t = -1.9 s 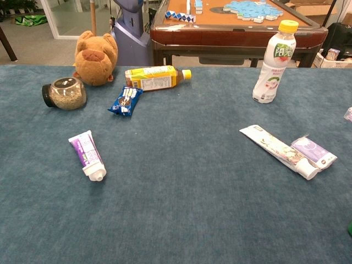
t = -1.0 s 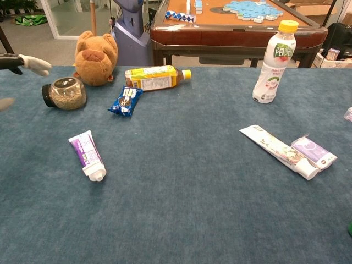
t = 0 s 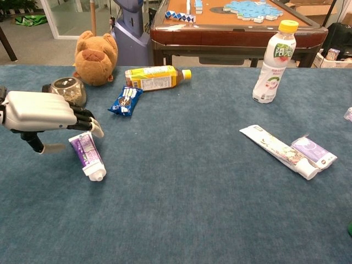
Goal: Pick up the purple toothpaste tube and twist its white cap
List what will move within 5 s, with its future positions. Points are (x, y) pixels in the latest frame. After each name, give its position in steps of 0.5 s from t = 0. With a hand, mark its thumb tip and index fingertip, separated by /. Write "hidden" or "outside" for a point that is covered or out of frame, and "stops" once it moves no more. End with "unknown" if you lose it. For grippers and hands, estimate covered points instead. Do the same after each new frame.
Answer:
purple toothpaste tube: (88, 156) (88, 156) (65, 165) (64, 166) (64, 166) (64, 166) (64, 166) (63, 166) (59, 160) (65, 130) (81, 106)
left robot hand: (63, 147)/(102, 136) (65, 153)/(99, 144) (41, 158)/(65, 153) (15, 161)/(47, 138) (39, 166)/(66, 142) (48, 171)/(71, 147) (49, 175)/(70, 152) (51, 174)/(69, 156) (48, 167)/(63, 153) (54, 137)/(66, 123) (70, 113)/(81, 98)

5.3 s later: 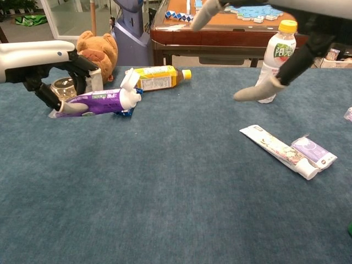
purple toothpaste tube: (98, 101) (114, 99) (116, 101) (112, 102) (109, 99) (107, 90) (111, 78) (121, 73) (124, 68) (117, 69) (109, 70)
left robot hand: (87, 107)/(98, 92) (102, 104)/(112, 90) (104, 105)/(114, 92) (100, 104)/(109, 92) (97, 99)/(105, 88) (96, 92)/(103, 79) (97, 83)/(105, 68) (108, 78)/(113, 64) (112, 72)/(117, 57) (111, 71)/(113, 57) (110, 71)/(109, 57)
right robot hand: (235, 97)/(194, 28) (180, 107)/(146, 53) (171, 116)/(142, 73) (181, 123)/(156, 85) (183, 129)/(162, 93) (175, 125)/(159, 89) (164, 79)/(156, 21) (137, 39)/(145, 2) (111, 25)/(128, 5) (102, 8)/(118, 2) (118, 0)/(114, 0)

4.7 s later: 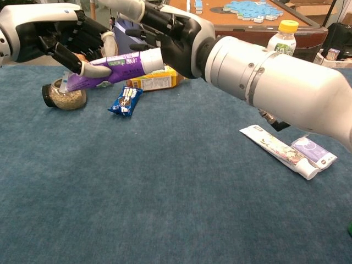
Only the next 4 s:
purple toothpaste tube: (113, 69) (106, 70) (99, 68) (103, 74) (96, 77) (90, 98) (90, 109) (92, 127) (99, 137)
left robot hand: (110, 71)/(111, 58) (109, 70)/(108, 57) (109, 68)/(105, 55) (113, 75)/(105, 62) (107, 76)/(106, 65) (102, 99)/(101, 90) (101, 112)/(101, 103) (96, 126)/(100, 116) (81, 117)/(92, 105)
right robot hand: (100, 0)/(114, 0) (129, 0)/(114, 0) (125, 0)/(112, 0) (129, 0)/(113, 0) (136, 0)/(114, 0) (203, 0)/(179, 0) (252, 0)/(223, 0) (279, 0)/(253, 0) (305, 0)/(279, 0)

